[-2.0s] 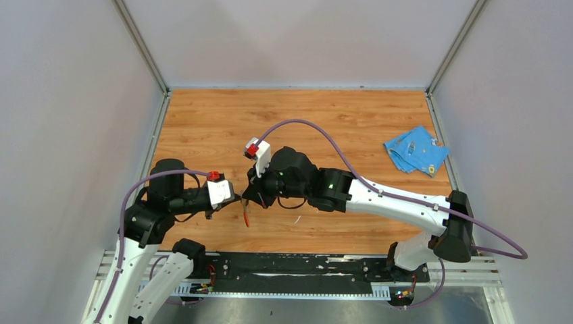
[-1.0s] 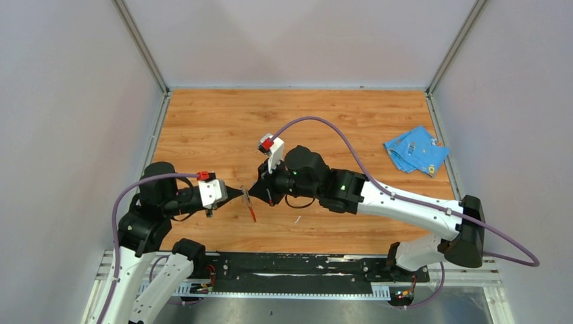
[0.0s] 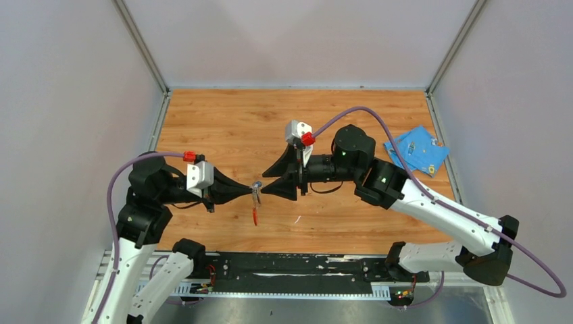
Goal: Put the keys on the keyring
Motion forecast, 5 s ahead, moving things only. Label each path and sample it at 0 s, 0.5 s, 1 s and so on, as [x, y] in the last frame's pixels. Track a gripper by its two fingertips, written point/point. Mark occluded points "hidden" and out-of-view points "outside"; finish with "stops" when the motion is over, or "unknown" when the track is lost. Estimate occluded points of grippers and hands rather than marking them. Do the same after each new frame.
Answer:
metal keyring plate with red grip: [255, 207] [256, 208] [257, 210] [259, 208] [261, 206] [265, 205] [262, 208] [264, 211] [260, 221] [244, 231] [244, 231]
robot's left gripper: [252, 189]/[252, 189] [253, 191]/[253, 191] [252, 191]/[252, 191] [251, 187]/[252, 198] [253, 181]/[254, 192] [256, 183]/[256, 189] [260, 189]/[260, 191] [261, 192]/[261, 192] [261, 193]/[261, 193] [249, 187]/[249, 187] [234, 170]/[239, 179]
robot's right gripper: [261, 189]/[262, 176] [255, 192]/[254, 184] [253, 191]/[252, 188] [255, 186]/[255, 186] [261, 186]/[261, 186] [262, 187]/[262, 187] [261, 190]/[261, 190] [262, 193]/[262, 192] [277, 187]/[279, 177] [273, 196]/[277, 186] [250, 224]/[253, 212]

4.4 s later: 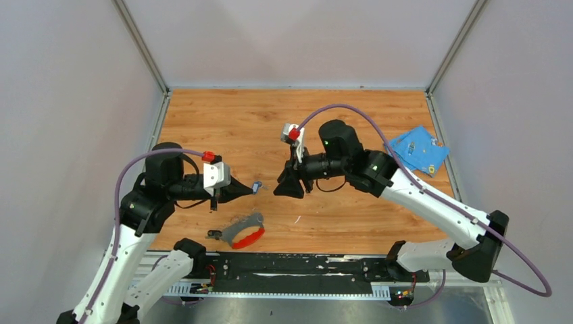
metal keyring plate with red grip: [244, 231] [244, 231] [248, 231] [266, 229] [281, 227] stops
key with black head: [214, 235] [214, 235] [219, 233] [239, 226] [255, 221] hidden hidden hidden [255, 216] stops
robot's left gripper: [254, 191]/[254, 191] [240, 174]/[243, 184] [223, 160]/[230, 168] [227, 161]/[233, 171] [227, 165]/[236, 179] [227, 167]/[236, 181] [227, 168]/[235, 181] [228, 168]/[235, 181] [229, 174]/[236, 188] [234, 190]/[236, 199] [236, 197]/[236, 197]
robot's right gripper: [274, 192]/[277, 182] [257, 217]/[261, 205] [245, 228]/[246, 221] [275, 221]/[279, 214] [260, 211]/[265, 201] [258, 238]/[261, 228] [260, 235]/[262, 229] [259, 231]/[260, 229] [261, 225]/[261, 225] [261, 222]/[263, 217] [269, 212]/[276, 200]

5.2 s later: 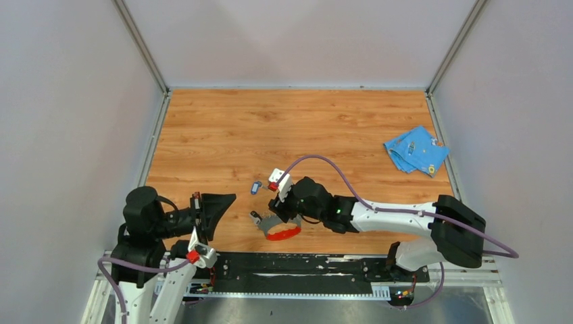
robot's left gripper: [236, 196]/[236, 196] [234, 201]/[234, 201] [235, 208]/[235, 208] [235, 210]/[235, 210] [235, 209]/[235, 209] [235, 208]/[235, 208] [235, 203]/[235, 203] [235, 196]/[235, 196] [235, 195]/[235, 195] [238, 179]/[240, 205] [230, 185]/[235, 211]
robot's right gripper: [269, 208]/[277, 195] [271, 204]/[278, 192] [271, 204]/[278, 191] [271, 203]/[278, 191] [272, 202]/[279, 191] [299, 195]/[299, 195] [287, 182]/[287, 182] [279, 179]/[279, 179] [278, 183]/[278, 183] [280, 214]/[283, 184] [259, 227]/[266, 208]

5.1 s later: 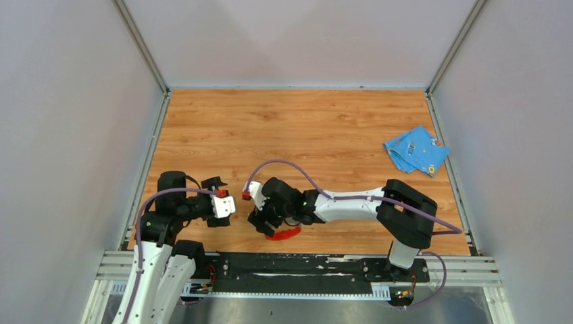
robot's right gripper: [257, 230]/[264, 212] [260, 228]/[266, 215] [254, 225]/[259, 214] [254, 229]/[258, 220] [251, 228]/[257, 217] [256, 226]/[260, 218] [259, 226]/[261, 223] [263, 217]/[263, 217] [269, 224]/[273, 213] [266, 227]/[268, 215] [258, 218]/[263, 207]

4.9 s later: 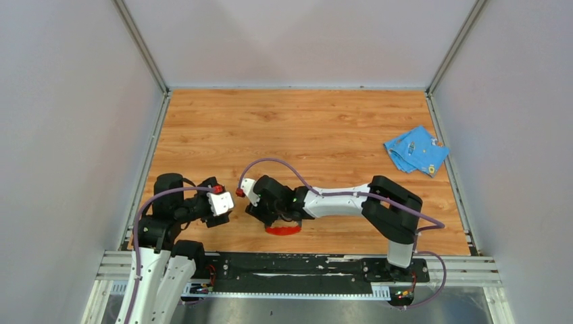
metal keyring plate with red grip: [285, 221] [285, 221] [285, 221] [285, 221] [285, 221] [285, 221] [285, 222] [286, 222] [287, 220] [279, 217] [269, 216]
robot's left gripper: [224, 187]/[232, 210] [224, 187]/[232, 210] [224, 188]/[232, 210] [219, 188]/[231, 212] [218, 188]/[229, 212] [218, 188]/[229, 213] [218, 188]/[229, 213] [218, 188]/[229, 213] [218, 189]/[229, 212] [226, 193]/[233, 214] [241, 199]/[244, 222]
robot's right gripper: [258, 219]/[263, 208] [260, 216]/[265, 205] [258, 216]/[263, 207] [259, 212]/[266, 201] [258, 211]/[265, 201] [259, 214]/[266, 204] [258, 212]/[263, 205] [258, 209]/[258, 209] [255, 207]/[255, 207] [257, 203]/[257, 203] [258, 200]/[258, 200]

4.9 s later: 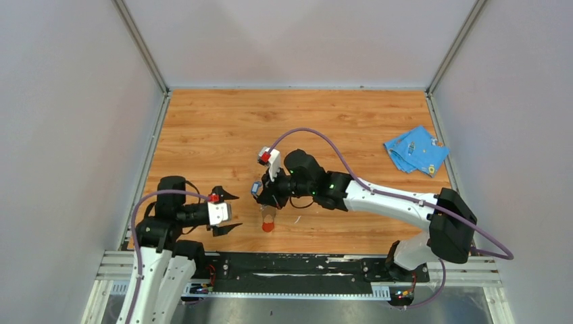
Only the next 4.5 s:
metal keyring plate with red grip: [269, 216] [271, 213] [277, 207] [276, 198] [275, 195] [275, 197] [275, 195] [275, 192] stops
robot's left gripper: [239, 198]/[243, 222] [254, 208]/[252, 222] [253, 183]/[255, 201] [258, 185]/[261, 201] [263, 176]/[267, 190] [267, 177]/[270, 190] [269, 177]/[273, 188] [270, 175]/[273, 184] [270, 177]/[272, 182] [271, 178]/[271, 178]
robot's right gripper: [258, 200]/[258, 200] [259, 195]/[259, 195] [263, 188]/[263, 188] [266, 175]/[266, 175] [266, 170]/[266, 170] stops

